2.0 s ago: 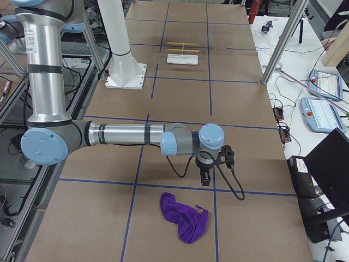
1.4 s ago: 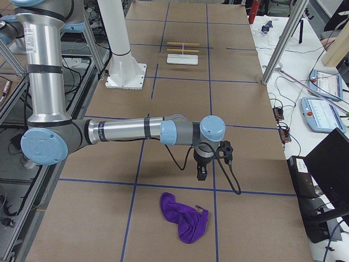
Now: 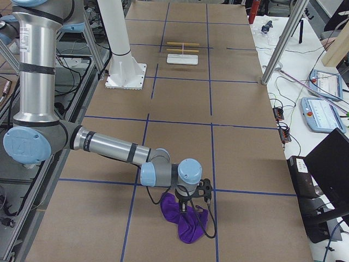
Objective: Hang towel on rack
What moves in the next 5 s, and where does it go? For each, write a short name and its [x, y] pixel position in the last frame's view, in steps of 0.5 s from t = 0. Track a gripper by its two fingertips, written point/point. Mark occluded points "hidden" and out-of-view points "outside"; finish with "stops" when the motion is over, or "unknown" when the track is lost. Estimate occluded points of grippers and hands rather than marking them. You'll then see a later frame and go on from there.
purple towel: [185, 217] [185, 217] [185, 217] [186, 202] [190, 167] [194, 132] [193, 101] [189, 73] [188, 60] [189, 59] [191, 57]
robot's left gripper: outside/[199, 1] outside/[199, 1] outside/[200, 1] outside/[200, 1] outside/[200, 1] outside/[200, 1] [204, 13]/[203, 13] [200, 33]/[204, 32] [197, 41]/[203, 41] [193, 43]/[200, 43] [190, 45]/[196, 45]
robot's right gripper: [182, 194]/[182, 209] [182, 208]/[181, 222] [179, 212]/[179, 223] [180, 217]/[180, 218] [192, 186]/[192, 186] [196, 123]/[196, 123] [197, 68]/[197, 69] [189, 45]/[189, 46] [187, 39]/[187, 39] [188, 37]/[188, 37] [189, 35]/[189, 35]

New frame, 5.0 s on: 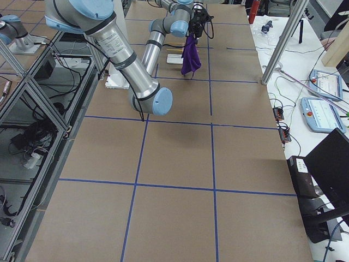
purple towel: [191, 57] [189, 57] [189, 58] [188, 57] [187, 55] [186, 53] [186, 51] hidden hidden hidden [186, 51]
robot's left gripper: [190, 45]/[196, 45] [189, 46]/[191, 46] [189, 45]/[189, 45] [188, 44]/[189, 44] [186, 38]/[186, 38] [188, 34]/[188, 34] [191, 35]/[191, 35] [192, 36]/[192, 37] [192, 33]/[194, 35] [196, 21]/[195, 23] outside/[196, 3]
robot's right gripper: [189, 35]/[189, 35] [189, 35]/[189, 36] [189, 36]/[189, 38] [186, 35]/[186, 47] [186, 40]/[185, 54] [186, 43]/[185, 57] [187, 46]/[186, 59] [187, 48]/[185, 62] [189, 54]/[187, 68] [193, 86]/[191, 100] [193, 134]/[195, 150]

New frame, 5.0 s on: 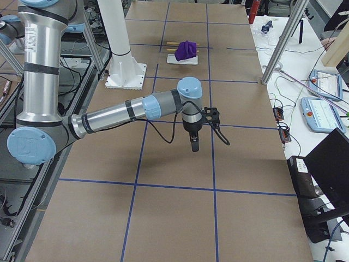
robot's left gripper: outside/[196, 3] outside outside outside outside outside stops
robot's right gripper: [193, 134]/[195, 150] [181, 156]/[183, 175] [175, 165]/[176, 185] [170, 166]/[172, 185] [170, 163]/[172, 182] [169, 164]/[171, 183] [169, 164]/[171, 183] [169, 163]/[171, 182] [170, 161]/[172, 180] [172, 160]/[176, 179] [173, 159]/[176, 178]

